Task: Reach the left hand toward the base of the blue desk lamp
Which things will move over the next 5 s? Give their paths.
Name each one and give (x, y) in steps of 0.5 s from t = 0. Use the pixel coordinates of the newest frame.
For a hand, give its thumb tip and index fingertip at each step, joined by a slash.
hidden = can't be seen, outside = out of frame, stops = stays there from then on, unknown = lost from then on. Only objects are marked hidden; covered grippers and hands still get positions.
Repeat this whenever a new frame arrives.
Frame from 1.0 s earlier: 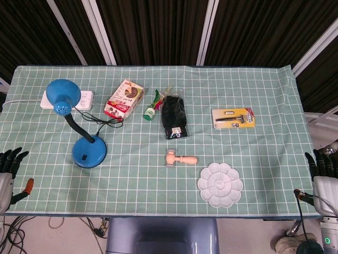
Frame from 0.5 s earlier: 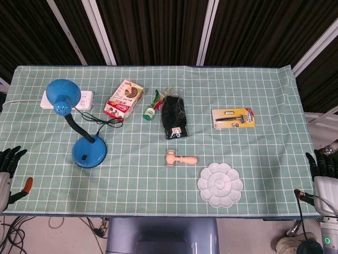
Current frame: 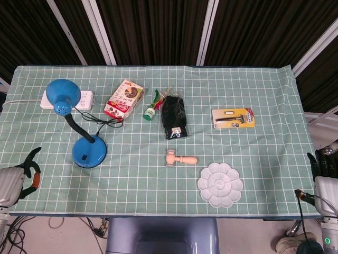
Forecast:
left robot hand: (37, 174)/(41, 148) (51, 175)/(62, 156) (62, 174)/(73, 157) (69, 172)/(79, 157) (74, 173)/(85, 157) (74, 173)/(85, 157) (73, 174)/(84, 158) (72, 175)/(83, 158) (70, 177)/(82, 158) (57, 172)/(65, 154) (33, 177)/(35, 154)

